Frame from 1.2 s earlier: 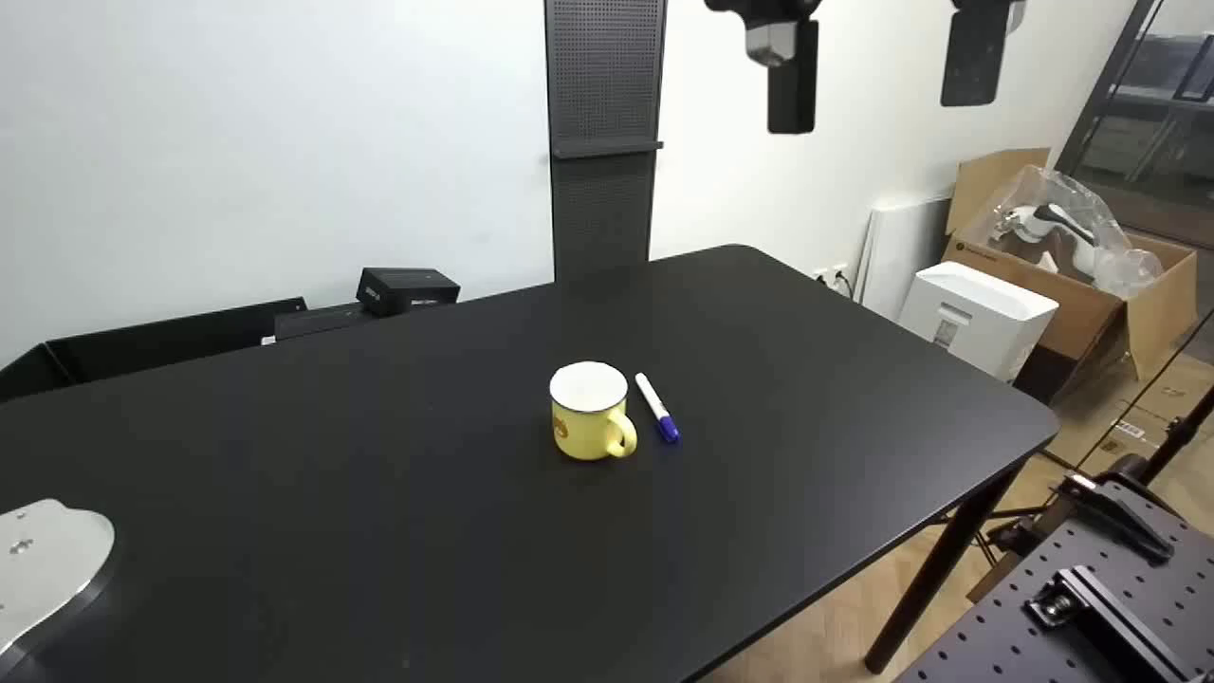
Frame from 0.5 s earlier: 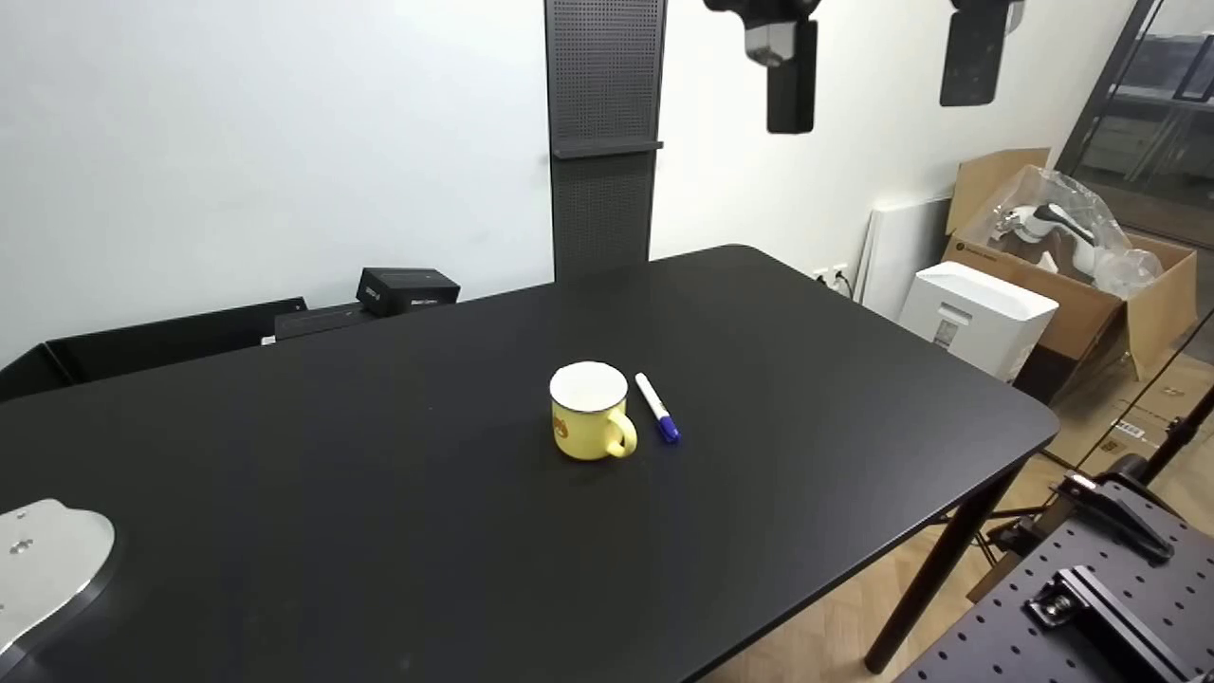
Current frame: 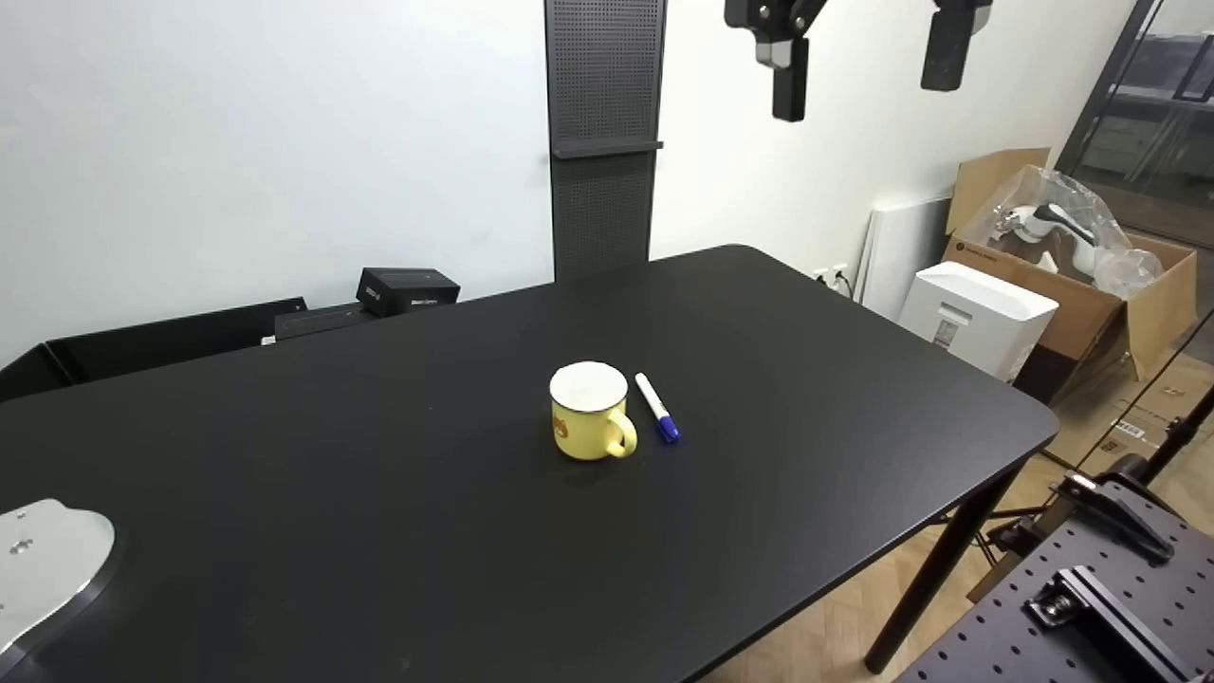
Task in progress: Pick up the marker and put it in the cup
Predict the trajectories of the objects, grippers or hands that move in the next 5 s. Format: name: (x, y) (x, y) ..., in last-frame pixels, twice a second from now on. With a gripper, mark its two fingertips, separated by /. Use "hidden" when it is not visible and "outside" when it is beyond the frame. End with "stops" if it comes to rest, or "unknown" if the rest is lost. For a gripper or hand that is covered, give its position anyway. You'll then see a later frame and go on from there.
gripper: (930, 87)/(790, 114) (885, 102)/(779, 109) (814, 188)/(728, 178) (794, 284)/(715, 282) (795, 304)/(717, 306) (789, 304)/(713, 310) (756, 321)/(690, 328) (705, 352)/(645, 359) (680, 369)/(622, 379) (666, 391)/(622, 400) (651, 399)/(637, 402)

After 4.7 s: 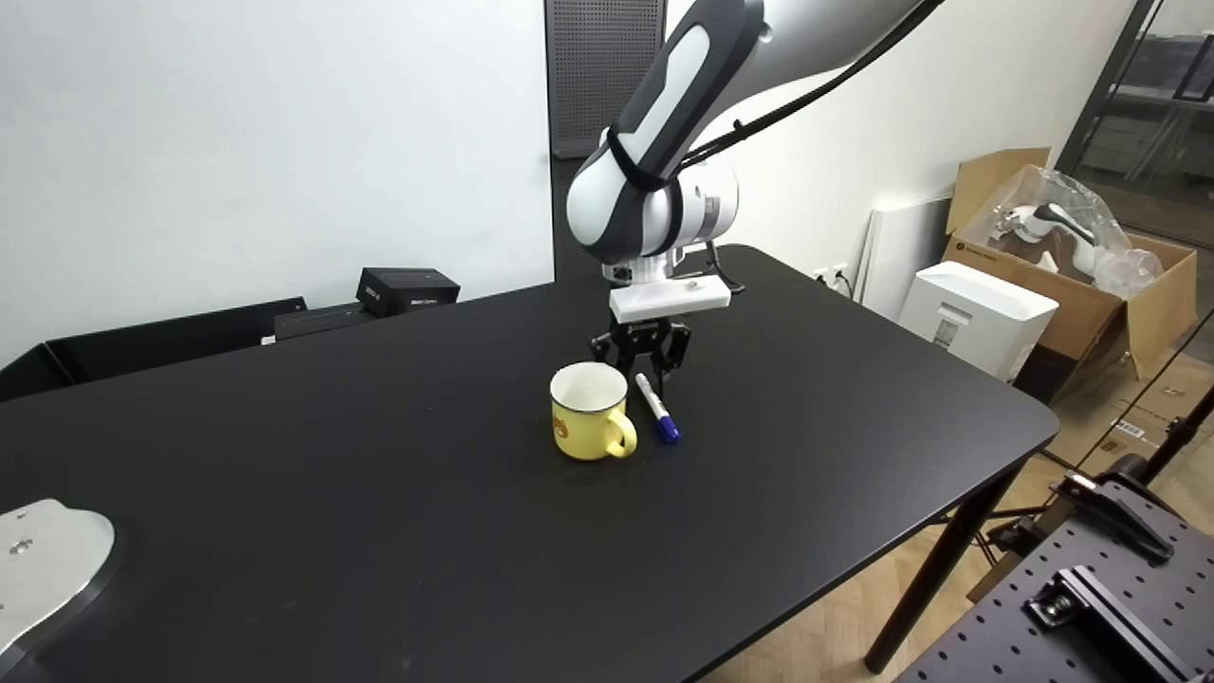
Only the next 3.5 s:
white marker with blue cap: (656, 408) (656, 411) (675, 366) (675, 325) (657, 323) (655, 330) (641, 350) (611, 360)
gripper: (658, 396)/(627, 403) (653, 401)/(642, 404) (674, 364)/(662, 366) (672, 321)/(660, 325) (650, 324)/(637, 327) (653, 332)/(640, 336) (639, 356)/(626, 360) (609, 368)/(596, 372)

